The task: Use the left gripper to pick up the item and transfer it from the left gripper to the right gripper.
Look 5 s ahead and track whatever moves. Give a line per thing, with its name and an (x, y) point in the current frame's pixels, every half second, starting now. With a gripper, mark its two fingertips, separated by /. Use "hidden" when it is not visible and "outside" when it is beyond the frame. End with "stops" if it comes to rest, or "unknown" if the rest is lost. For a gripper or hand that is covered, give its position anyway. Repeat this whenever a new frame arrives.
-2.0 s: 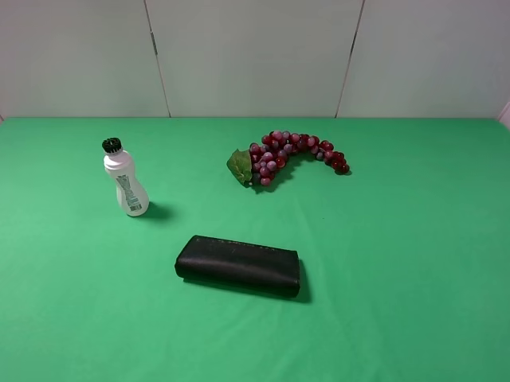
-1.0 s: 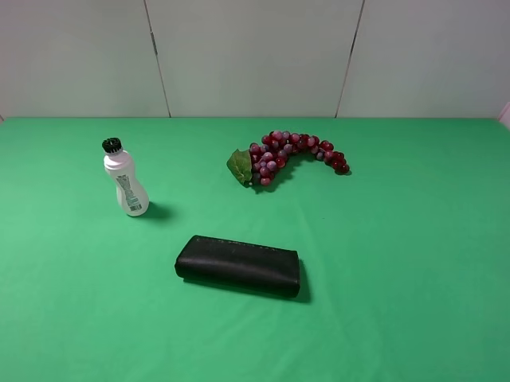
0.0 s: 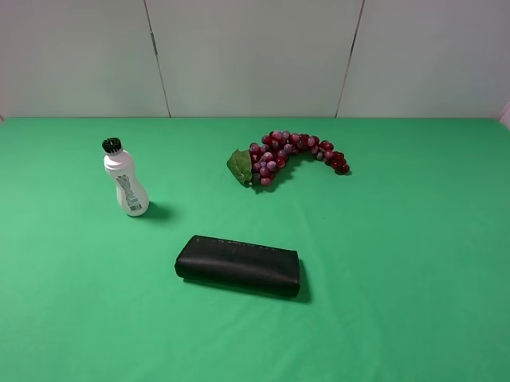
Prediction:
white bottle with black cap: (126, 179) (126, 179) (126, 179) (126, 179) (126, 179) (126, 179) (126, 179) (127, 179) (127, 177) (123, 171) (119, 165)
left gripper: outside outside outside (13, 126)/(70, 127) (47, 158)/(119, 160) (77, 174)/(142, 178) (93, 177)/(152, 185) (102, 175)/(146, 183) (108, 173)/(135, 177) (104, 167)/(132, 171) (100, 160)/(128, 165)

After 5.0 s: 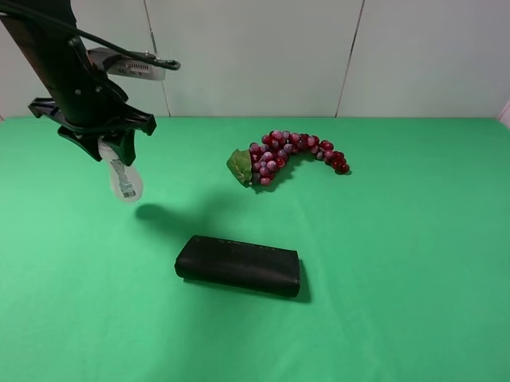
white bottle with black cap: (119, 165) (136, 143) (155, 122) (187, 95) (232, 71) (266, 82) (273, 92) stops
left gripper: (100, 160)/(128, 165) (115, 140)/(144, 137) (133, 120)/(163, 109) (162, 96)/(192, 74) (206, 78)/(231, 46) (241, 90)/(262, 54) (247, 98)/(267, 64) stops
right gripper: outside outside outside outside outside outside (470, 193)/(493, 185) (413, 153)/(437, 142) (350, 139)/(378, 120) (286, 125)/(319, 98) (262, 134)/(296, 93)

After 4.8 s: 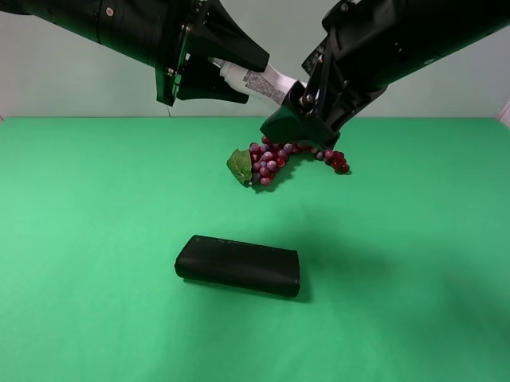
left gripper: (248, 99)/(267, 64) (248, 99)/(267, 64) (248, 99)/(267, 64) (248, 98)/(267, 64) (248, 98)/(267, 64) (243, 102)/(276, 44) (239, 105)/(282, 32) (226, 101)/(272, 34) outside outside outside
right gripper: (264, 131)/(296, 93) (257, 140)/(293, 93) (254, 144)/(291, 93) (262, 131)/(286, 100) (264, 128)/(284, 102) stops

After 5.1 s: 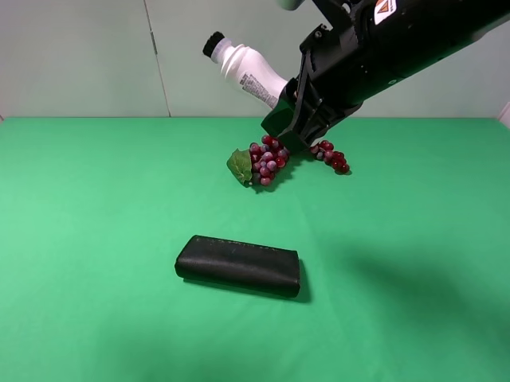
white bottle with black cap: (270, 92) (271, 92) (272, 94) (276, 104) (280, 111) (297, 128) (330, 157) (373, 169) (402, 194) (397, 221) (395, 226)
right gripper: (265, 127)/(285, 102) (264, 127)/(285, 102) (265, 129)/(285, 103) (268, 138)/(289, 113) (271, 146)/(293, 121) (287, 158)/(309, 134) (321, 180)/(340, 158) (362, 189)/(382, 170) (390, 216)/(411, 200) (384, 242)/(407, 228) (381, 246)/(407, 231)

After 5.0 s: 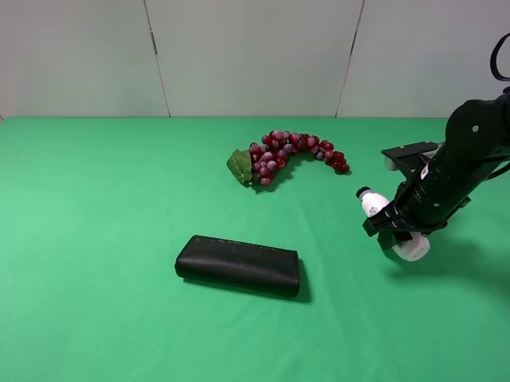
right gripper: (382, 246)/(405, 232) (369, 250)/(426, 224) (367, 251)/(427, 224) (380, 224)/(442, 204) (416, 197)/(474, 190) (481, 213)/(503, 209) outside outside outside outside outside

